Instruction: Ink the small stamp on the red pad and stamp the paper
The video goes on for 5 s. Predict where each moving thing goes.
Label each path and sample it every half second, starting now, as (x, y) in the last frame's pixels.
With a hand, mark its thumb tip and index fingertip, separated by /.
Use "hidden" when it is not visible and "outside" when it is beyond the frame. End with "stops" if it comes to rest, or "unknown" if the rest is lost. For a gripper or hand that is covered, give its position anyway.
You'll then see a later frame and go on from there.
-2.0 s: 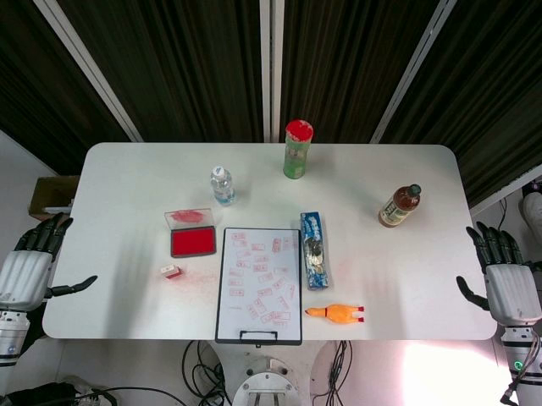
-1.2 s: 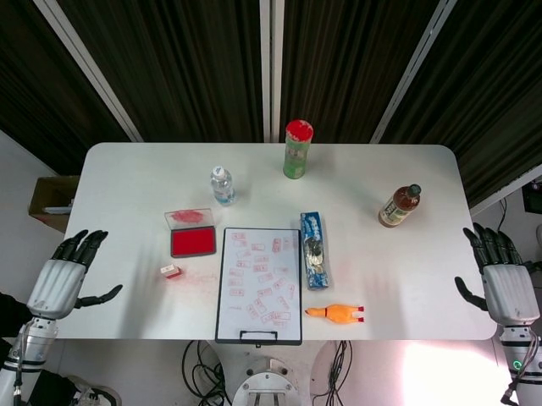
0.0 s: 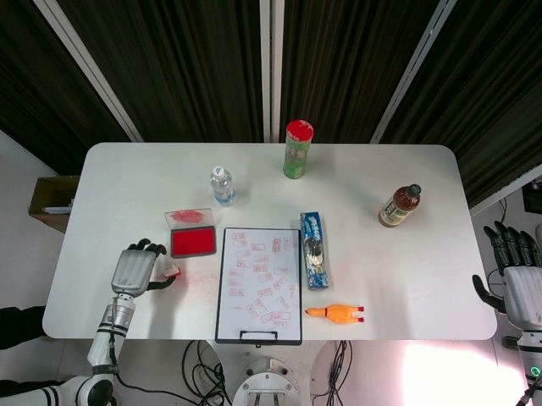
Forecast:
small white and red stamp: (171, 271) (171, 271) (170, 271) (171, 270) (171, 269) (171, 268) (171, 265) (175, 259) (185, 251) (191, 241) (190, 239)
left robot hand: (174, 277)/(164, 250) (169, 276)/(169, 251) (166, 273)/(168, 252) (168, 273)/(171, 254) (169, 272)/(172, 257) (169, 271)/(170, 258) (171, 269)/(169, 258) (173, 263)/(170, 252) (184, 256)/(181, 244) (190, 245)/(190, 233) (189, 243)/(189, 232)
right robot hand: (474, 276)/(485, 227) (477, 277)/(488, 228) (475, 276)/(486, 228) (478, 277)/(489, 228) (481, 277)/(493, 228) (480, 280)/(490, 229) (480, 282)/(489, 231) (479, 282)/(487, 231) (482, 282)/(491, 231) (486, 281)/(496, 231) (487, 280)/(497, 230)

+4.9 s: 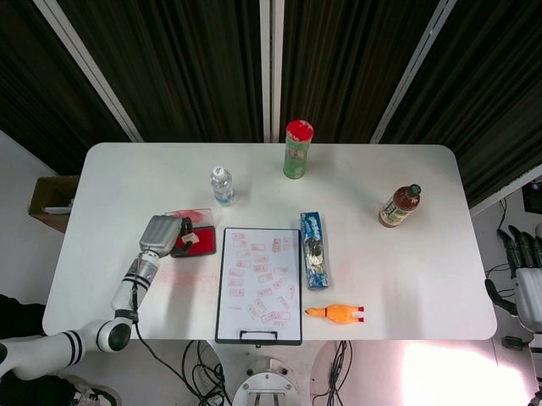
small white and red stamp: (191, 239) (188, 239) (189, 239) (191, 239) (205, 275) (223, 307) (232, 312) (233, 313) (231, 314) (230, 314) (224, 304)
left robot hand: (190, 243)/(190, 232) (188, 244)/(187, 233) (188, 244)/(188, 233) (190, 243)/(190, 233) (204, 279)/(204, 267) (220, 311)/(221, 299) (230, 316)/(232, 305) (231, 317)/(234, 306) (230, 319)/(232, 308) (229, 318)/(231, 307) (223, 308)/(224, 297)
right robot hand: (488, 280)/(498, 230) (485, 282)/(494, 231) (482, 283)/(490, 234) (480, 284)/(487, 234) (477, 286)/(483, 236) (476, 287)/(481, 238) (482, 288)/(489, 239) (485, 288)/(492, 239) stops

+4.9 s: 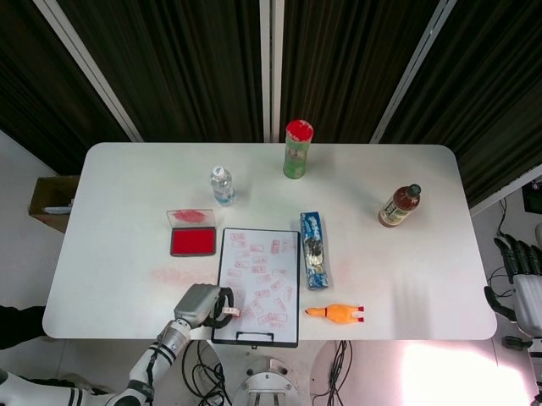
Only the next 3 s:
small white and red stamp: (231, 311) (206, 282) (191, 277) (182, 274) (182, 275) (188, 273) (191, 272)
left robot hand: (229, 316)/(231, 304) (205, 287)/(204, 276) (190, 281)/(189, 270) (182, 278)/(180, 268) (181, 279)/(180, 269) (179, 279)/(182, 264) (152, 264)/(157, 242)

